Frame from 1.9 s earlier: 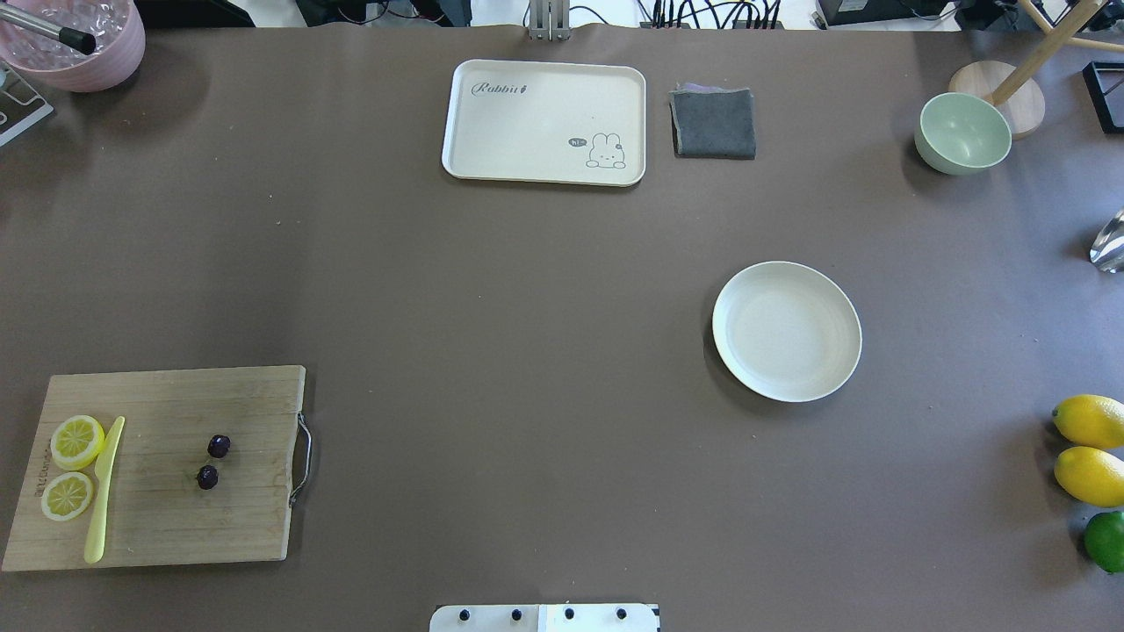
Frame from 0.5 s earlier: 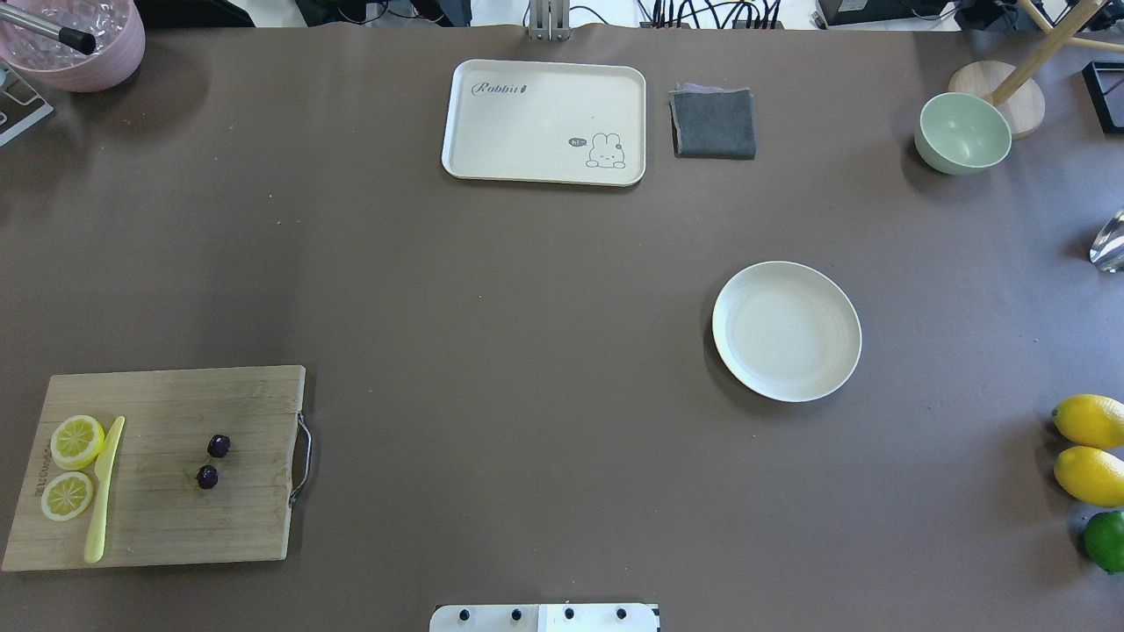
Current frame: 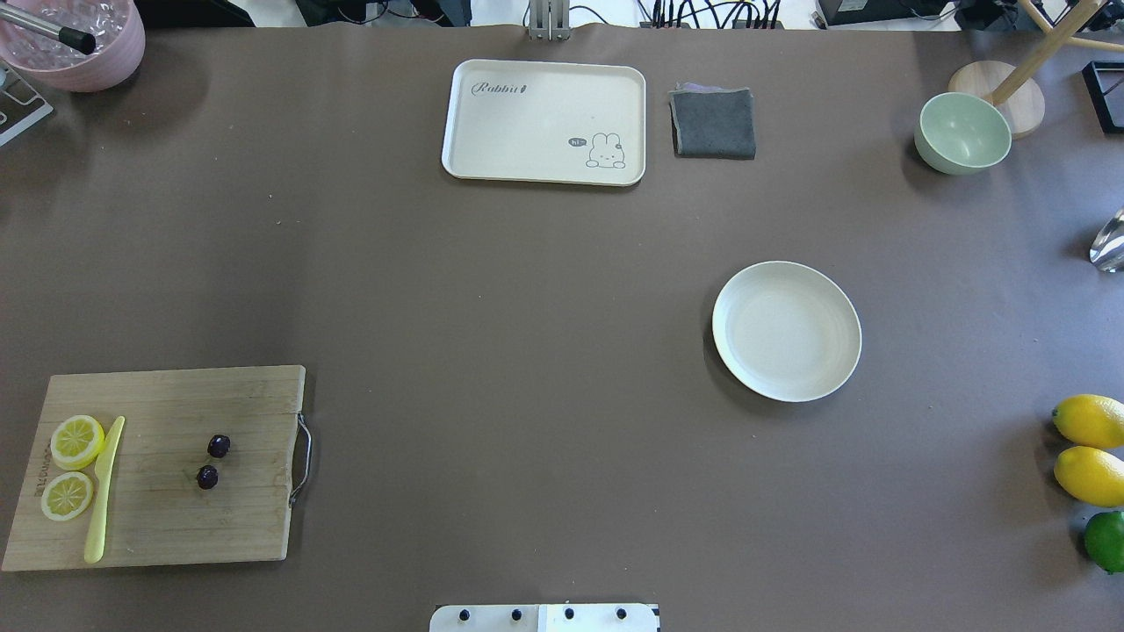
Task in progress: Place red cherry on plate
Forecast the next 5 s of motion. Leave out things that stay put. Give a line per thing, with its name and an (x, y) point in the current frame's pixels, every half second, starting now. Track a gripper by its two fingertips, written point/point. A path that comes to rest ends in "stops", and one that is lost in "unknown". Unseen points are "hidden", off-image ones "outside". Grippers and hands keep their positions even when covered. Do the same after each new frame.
round white plate: (787, 330) (787, 330) (787, 330) (787, 330) (787, 330) (787, 330) (787, 330) (787, 330) (790, 329) (732, 305) (637, 320)
robot's right gripper: outside outside outside outside (1044, 259)/(1094, 248) (893, 287)/(939, 280) (852, 304)/(894, 300) (843, 315)/(875, 312) (849, 319)/(852, 319) (808, 302)/(810, 302) (704, 316)/(706, 317)

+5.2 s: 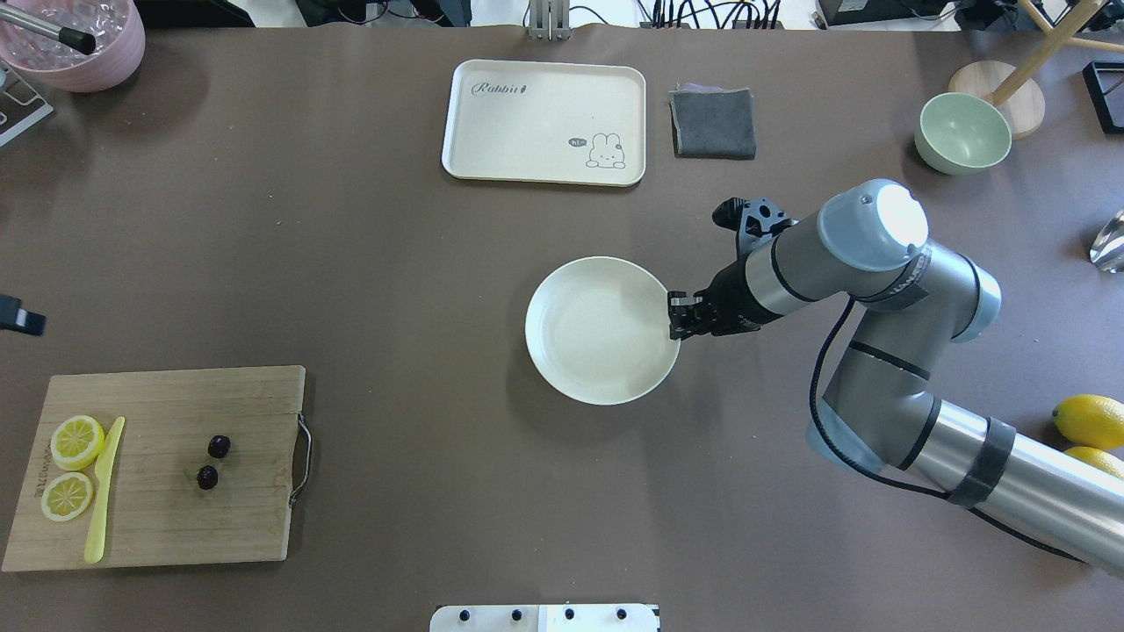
round white plate: (602, 330) (557, 355) (542, 374) stops
pair of dark red cherries: (213, 462) (213, 462) (213, 462) (213, 462) (213, 467) (217, 470) (249, 451) (300, 421) (411, 406) (546, 395) (547, 393)
robot's left gripper: outside/(37, 323) (118, 401)/(183, 404) (196, 411)/(256, 416) (197, 423)/(253, 429) (202, 446)/(253, 451) (211, 463)/(221, 464) (226, 453)/(233, 454) (310, 406)/(315, 406) (463, 390)/(469, 389) (532, 388)/(537, 387) (526, 377)/(550, 372)
robot's right gripper: (675, 331)/(677, 331) (628, 359)/(630, 359) (614, 377)/(617, 377) (594, 374)/(617, 376) (576, 371)/(635, 377) (574, 372)/(632, 378) (574, 375)/(633, 380) (651, 341)/(708, 349) (780, 306)/(836, 308) (855, 317)/(911, 314) (866, 321)/(922, 316)

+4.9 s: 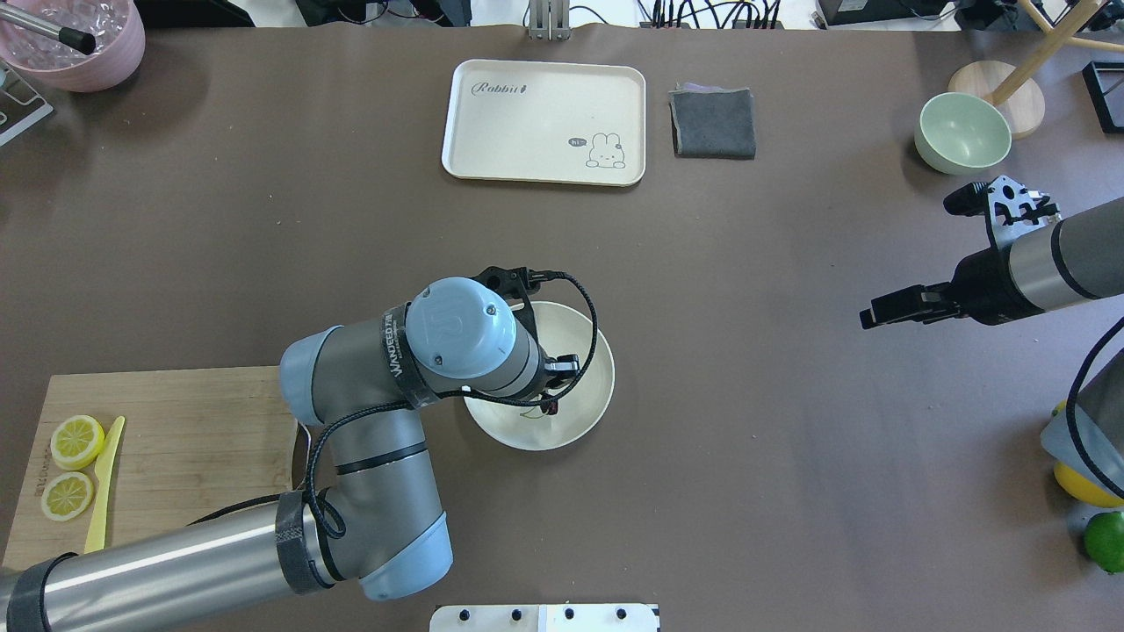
robot's left gripper: (532, 381)/(545, 379) (467, 332)/(531, 319) (267, 253)/(341, 259) outside/(32, 181) outside outside outside outside stops
robot's right gripper: (865, 322)/(920, 317) (893, 303)/(947, 299) (942, 308)/(995, 303) (1065, 267)/(1121, 255) outside outside stops

